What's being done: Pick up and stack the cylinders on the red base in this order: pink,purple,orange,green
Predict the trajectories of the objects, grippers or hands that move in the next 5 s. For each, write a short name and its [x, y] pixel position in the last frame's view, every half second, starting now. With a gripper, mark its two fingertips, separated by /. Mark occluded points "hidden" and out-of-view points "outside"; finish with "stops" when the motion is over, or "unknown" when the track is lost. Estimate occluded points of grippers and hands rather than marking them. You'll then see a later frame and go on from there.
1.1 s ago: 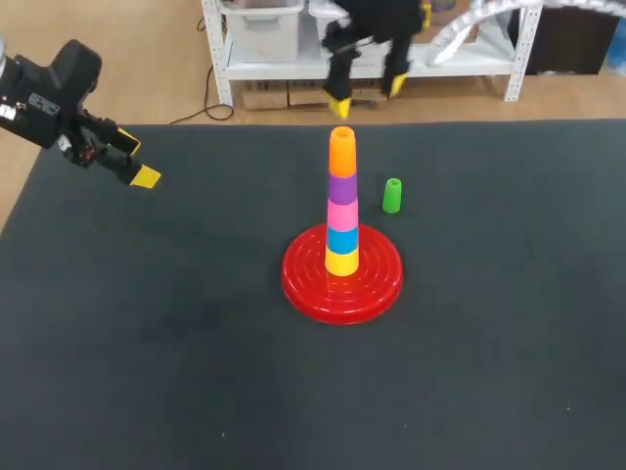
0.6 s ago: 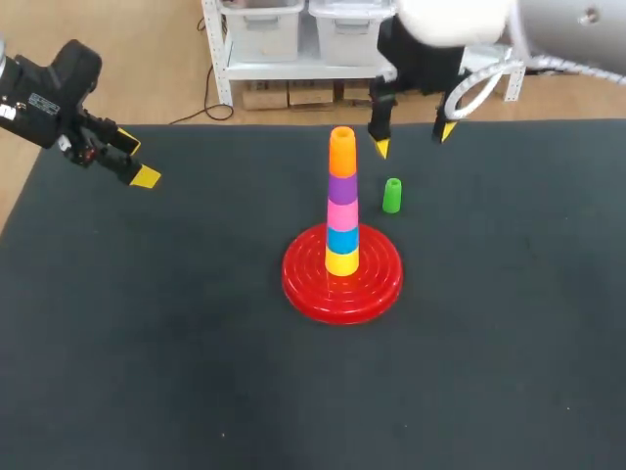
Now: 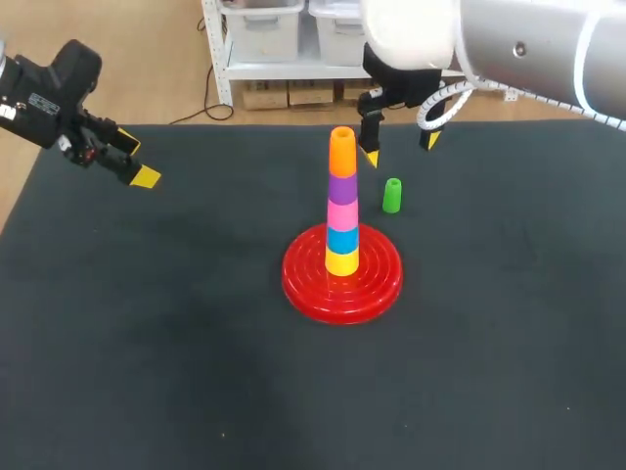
green cylinder: [392, 196] [392, 196] [392, 196] [392, 196] [392, 196] [395, 181] [404, 119] [391, 89] [362, 103] [346, 114] [344, 120]
robot's right gripper: [376, 163]/[425, 147] [386, 179]/[437, 162] [384, 183]/[434, 171] [382, 185]/[415, 177] [384, 188]/[408, 182] [389, 182]/[402, 179] [398, 112]/[414, 108] [378, 50]/[394, 42] [356, 94]/[370, 84] [342, 107]/[355, 97] [339, 114]/[353, 104]

